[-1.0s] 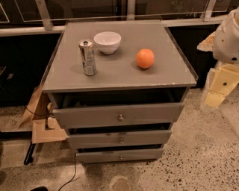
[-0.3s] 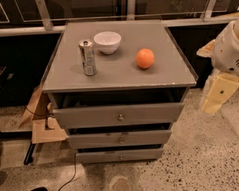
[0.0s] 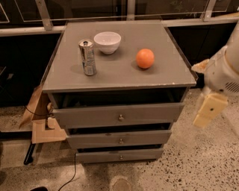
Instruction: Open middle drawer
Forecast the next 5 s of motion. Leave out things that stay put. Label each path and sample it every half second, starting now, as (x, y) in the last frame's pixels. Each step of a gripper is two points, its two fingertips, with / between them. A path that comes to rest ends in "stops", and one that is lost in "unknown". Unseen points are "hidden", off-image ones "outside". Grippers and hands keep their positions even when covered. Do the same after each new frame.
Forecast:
robot gripper: (192, 68)/(196, 126) (177, 92)/(179, 144) (168, 107)/(169, 155) (162, 118)/(163, 164) (156, 127)/(160, 171) (153, 133)/(159, 176) (153, 133)/(158, 175) (153, 133)/(158, 174) (151, 130)/(156, 170) (150, 128)/(155, 166) (149, 127)/(153, 164)

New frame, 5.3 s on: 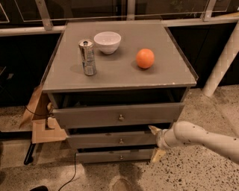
gray drawer with metal knob: (119, 137) (119, 137) (119, 137) (119, 137) (119, 137) (119, 137) (119, 137) (119, 138) (119, 140) (120, 143) (120, 146)
robot gripper: (149, 126)/(152, 162) (148, 125)/(150, 160) (146, 124)/(149, 157) (146, 125)/(148, 157) (145, 125)/(148, 157) (145, 125)/(148, 156) (146, 126)/(148, 157) (147, 126)/(149, 159) (149, 129)/(151, 162) (151, 134)/(155, 166) (154, 141)/(159, 174)

